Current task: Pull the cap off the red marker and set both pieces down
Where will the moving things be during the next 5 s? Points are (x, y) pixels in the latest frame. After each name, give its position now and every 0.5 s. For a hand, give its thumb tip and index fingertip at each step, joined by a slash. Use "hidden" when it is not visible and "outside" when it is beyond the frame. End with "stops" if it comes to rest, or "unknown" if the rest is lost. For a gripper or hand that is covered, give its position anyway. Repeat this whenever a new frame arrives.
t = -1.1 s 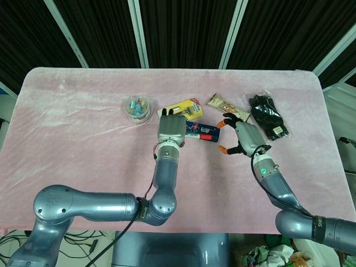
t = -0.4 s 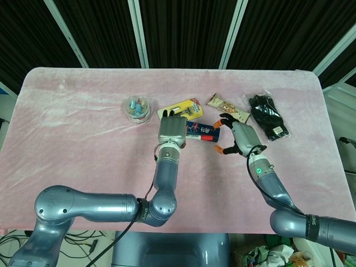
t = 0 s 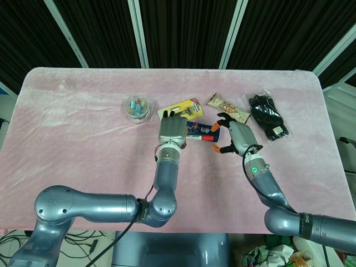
white marker body: (191, 137) (191, 137) (192, 138) (193, 138) (194, 139) (194, 139) (194, 139) (188, 137) (171, 138) (146, 149) (145, 154)
red marker cap: (207, 138) (208, 139) (210, 139) (209, 139) (210, 139) (211, 139) (215, 139) (224, 139) (233, 143) (235, 151) (217, 162)
left robot hand: (183, 140)/(183, 133) (184, 140)/(185, 134) (186, 141)/(187, 135) (186, 141)/(187, 135) (186, 141)/(187, 135) (188, 142)/(188, 135) (187, 141)/(189, 135) (183, 139)/(184, 133) (167, 141)/(168, 135) (141, 152)/(142, 145) (140, 155)/(141, 150)
right robot hand: (212, 145)/(212, 131) (212, 142)/(213, 132) (214, 141)/(215, 133) (214, 141)/(214, 136) (213, 141)/(214, 136) (214, 142)/(215, 137) (218, 142)/(219, 137) (227, 142)/(228, 137) (235, 146)/(237, 141) (237, 155)/(239, 150) (220, 165)/(221, 161)

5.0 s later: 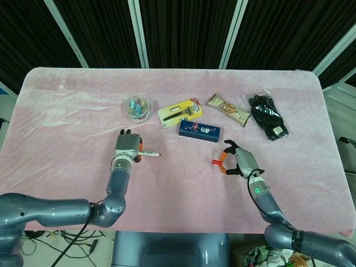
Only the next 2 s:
left robot hand: (140, 155)/(141, 150) (142, 160)/(144, 143) (139, 160)/(144, 126) (111, 155)/(119, 118) (65, 180)/(67, 144)
right robot hand: (220, 165)/(221, 161) (221, 166)/(225, 150) (243, 161)/(253, 128) (311, 155)/(334, 121) (314, 186)/(332, 150)

